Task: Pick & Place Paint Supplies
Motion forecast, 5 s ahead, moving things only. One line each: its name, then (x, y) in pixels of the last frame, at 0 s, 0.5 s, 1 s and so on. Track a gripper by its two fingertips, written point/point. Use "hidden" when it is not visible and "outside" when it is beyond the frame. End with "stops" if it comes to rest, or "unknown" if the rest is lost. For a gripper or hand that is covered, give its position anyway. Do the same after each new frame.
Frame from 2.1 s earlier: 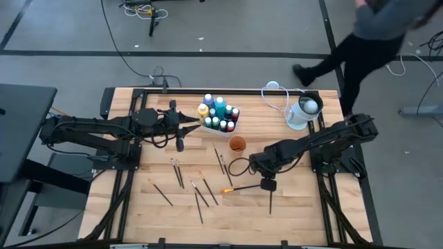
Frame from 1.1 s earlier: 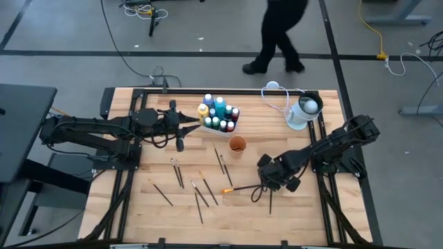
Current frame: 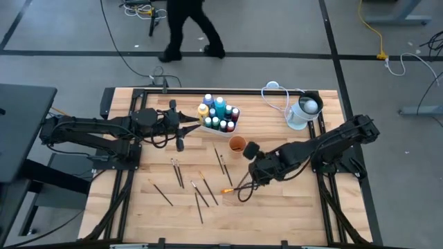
long black paintbrush with orange bristles: (246, 175) (242, 152) (246, 139) (246, 139) (246, 141) (241, 140) (235, 141) stops
orange cup: (237, 146) (237, 146) (237, 146) (239, 146) (240, 145) (238, 147) (235, 149) (231, 150) (227, 151) stops
robot's right gripper: (256, 162)/(256, 162) (254, 133)/(254, 133) (259, 122)/(259, 122) (261, 115)/(261, 115) (255, 122)/(254, 122) (244, 128)/(243, 127) (242, 126)/(241, 126) (241, 122)/(240, 122) (239, 128)/(238, 127) (247, 141)/(248, 140) (249, 139)/(249, 138)

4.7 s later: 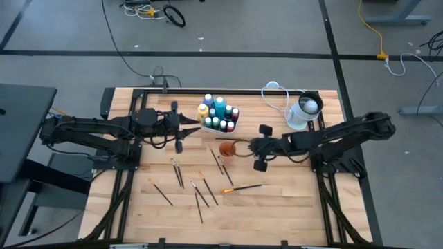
long black paintbrush with orange bristles: (233, 139) (233, 139) (233, 139) (234, 140) (234, 139) (229, 131) (221, 138) (222, 138) (222, 138) (225, 140) (230, 142)
robot's left gripper: (200, 122)/(201, 128) (201, 123)/(201, 128) (200, 122)/(201, 128) (200, 122)/(201, 128) (201, 123)/(201, 129) (202, 122)/(203, 127) (218, 124)/(219, 132) (228, 130)/(228, 138) (228, 133)/(228, 134) (225, 128)/(225, 130) (236, 138)/(236, 140)
robot's right gripper: (248, 148)/(248, 146) (250, 138)/(251, 136) (250, 143)/(251, 138) (250, 143)/(250, 142) (254, 139)/(254, 139) (251, 124)/(251, 124) (236, 127)/(236, 127) (232, 127)/(232, 127) (231, 130)/(231, 130) (240, 129)/(240, 128) (241, 137)/(241, 135)

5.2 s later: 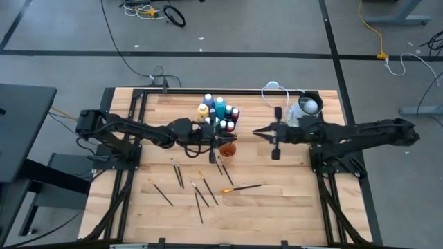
long black paintbrush with orange bristles: (232, 142) (232, 145) (231, 147) (229, 149) stops
robot's left gripper: (236, 137)/(236, 139) (238, 139)/(238, 141) (237, 140)/(237, 142) (236, 134)/(237, 139) (229, 136)/(230, 142) (210, 151)/(211, 156) (183, 153)/(188, 158) (168, 155)/(174, 157) (171, 159)/(177, 160) (171, 162)/(172, 163) (177, 158)/(177, 158)
robot's right gripper: (252, 133)/(252, 131) (261, 132)/(261, 131) (261, 130)/(261, 129) (261, 132)/(261, 128) (261, 133)/(261, 127) (261, 133)/(261, 127) (256, 137)/(256, 131) stops

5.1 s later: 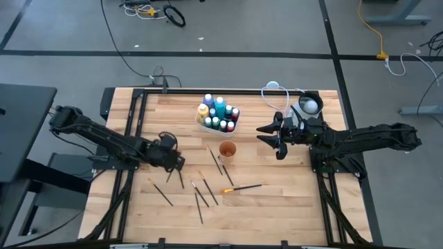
thin black paintbrush: (172, 169) (197, 157) (223, 144) (227, 146) (226, 149) stops
robot's left gripper: (181, 153)/(181, 153) (211, 132)/(211, 132) (230, 131)/(230, 131) (232, 139)/(233, 139) (231, 135)/(232, 138) (224, 133)/(227, 138) (197, 136)/(200, 139) (175, 158)/(179, 160) (175, 160)/(179, 161) (178, 159)/(178, 159) (192, 155)/(192, 155)

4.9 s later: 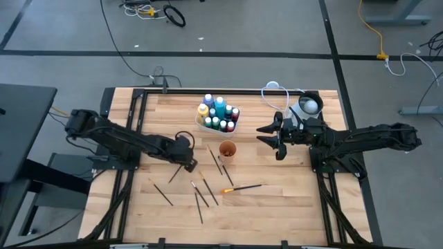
thin black paintbrush: (178, 170) (194, 163) (202, 157) (211, 151) (219, 146) (223, 147) (226, 148) (228, 150) stops
robot's left gripper: (187, 158)/(188, 158) (203, 150)/(203, 150) (208, 150)/(208, 150) (211, 145)/(211, 145) (222, 139)/(222, 139) (232, 140)/(232, 140) (230, 143)/(230, 143) (229, 142)/(230, 144) (222, 139)/(224, 145) (217, 164)/(217, 172) (219, 177)/(219, 185)

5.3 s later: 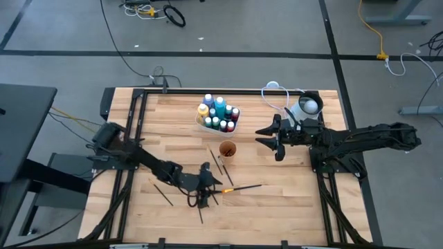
wide paintbrush with gold ferrule: (242, 188) (242, 188) (242, 188) (242, 188) (241, 189) (237, 187) (232, 175) (226, 157) (219, 139) stops
robot's left gripper: (222, 185)/(221, 193) (224, 190)/(223, 197) (223, 185)/(223, 193) (223, 187)/(223, 194) (223, 190)/(223, 192) (218, 187)/(218, 187) (213, 171)/(213, 171) (208, 144)/(208, 145) (207, 134)/(207, 134) stops

